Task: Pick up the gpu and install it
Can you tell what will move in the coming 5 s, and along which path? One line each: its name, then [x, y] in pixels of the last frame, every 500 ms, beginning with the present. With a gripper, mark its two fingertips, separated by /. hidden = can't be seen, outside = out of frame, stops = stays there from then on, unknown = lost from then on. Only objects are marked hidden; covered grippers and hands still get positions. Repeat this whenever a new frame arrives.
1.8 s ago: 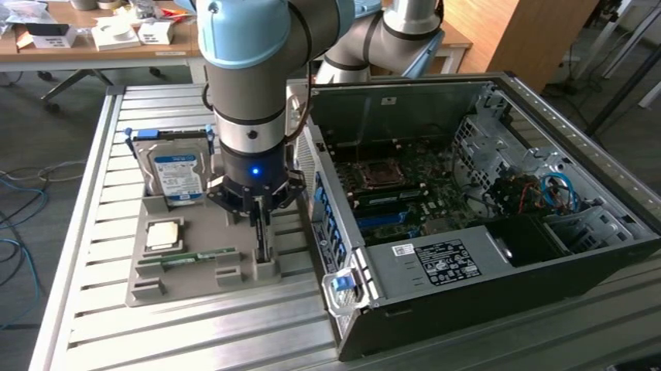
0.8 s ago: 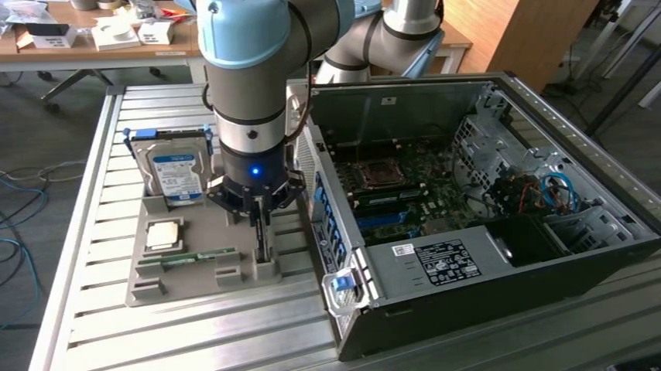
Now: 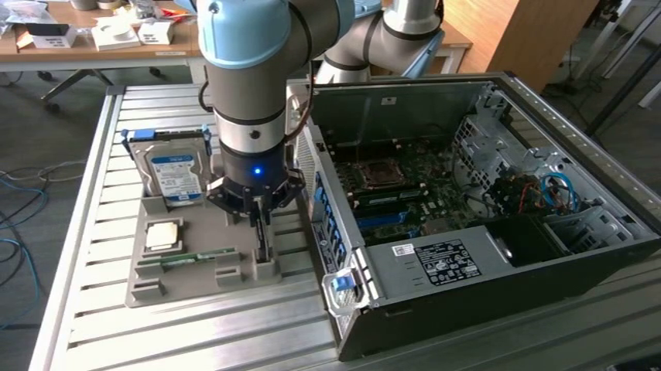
graphics card: [261, 226] [261, 225] [261, 225] [260, 224] [260, 223] [260, 221] [259, 219] [259, 216] [259, 212] [259, 208] [258, 203]
black two-finger gripper: [253, 227]/[268, 225] [253, 226]/[268, 224] [252, 226]/[268, 224] [252, 225]/[268, 223] [252, 224]/[267, 222] [252, 222]/[267, 220] [251, 219]/[267, 217] [251, 216]/[266, 214] [251, 212]/[266, 210] [250, 207]/[266, 205] [250, 202]/[265, 200]

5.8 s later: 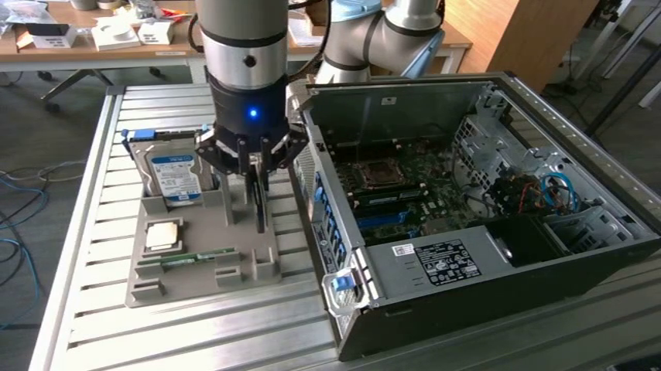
graphics card: [258, 195] [258, 190] [257, 183] [256, 174] [256, 165] [256, 155] [256, 146] [255, 138] [255, 129] stops
black two-finger gripper: [249, 192]/[265, 190] [248, 187]/[265, 184] [247, 179]/[265, 177] [247, 170]/[264, 168] [246, 160]/[264, 158] [245, 150]/[264, 148] [245, 142]/[263, 140] [244, 134]/[263, 132] [244, 126]/[262, 124] stops

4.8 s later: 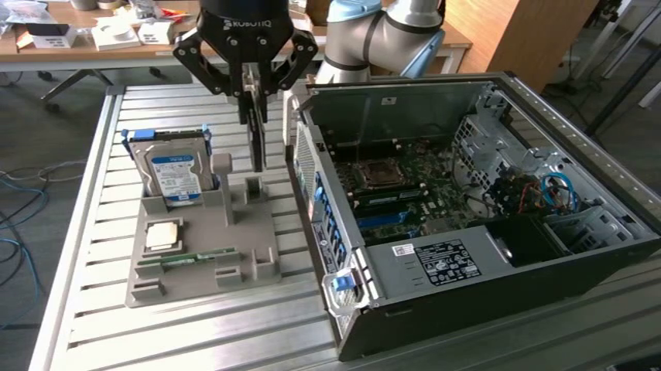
graphics card: [255, 127] [261, 126] [267, 125] [275, 124] [287, 122] [300, 121] [313, 119] [327, 117] [341, 116] [355, 114] [368, 112]
black two-finger gripper: [244, 124]/[262, 122] [250, 123]/[269, 121] [257, 122]/[276, 120] [265, 121]/[283, 119] [277, 121]/[296, 119] [290, 120]/[308, 118] [304, 119]/[321, 117] [318, 118]/[335, 116] [333, 117]/[350, 115] [347, 116]/[364, 114] [361, 115]/[378, 113]

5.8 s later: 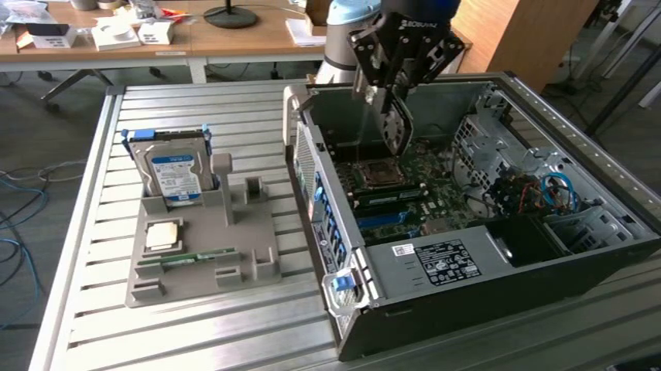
graphics card: [389, 108] [402, 106] [414, 105] [425, 103] [437, 101] [447, 100] [452, 99] [456, 99] stops
black two-finger gripper: [384, 113]/[401, 111] [397, 112]/[414, 110] [409, 111]/[425, 109] [421, 110]/[437, 108] [433, 109]/[449, 107] [445, 109]/[460, 107] [450, 109]/[465, 107] [454, 109]/[468, 107] stops

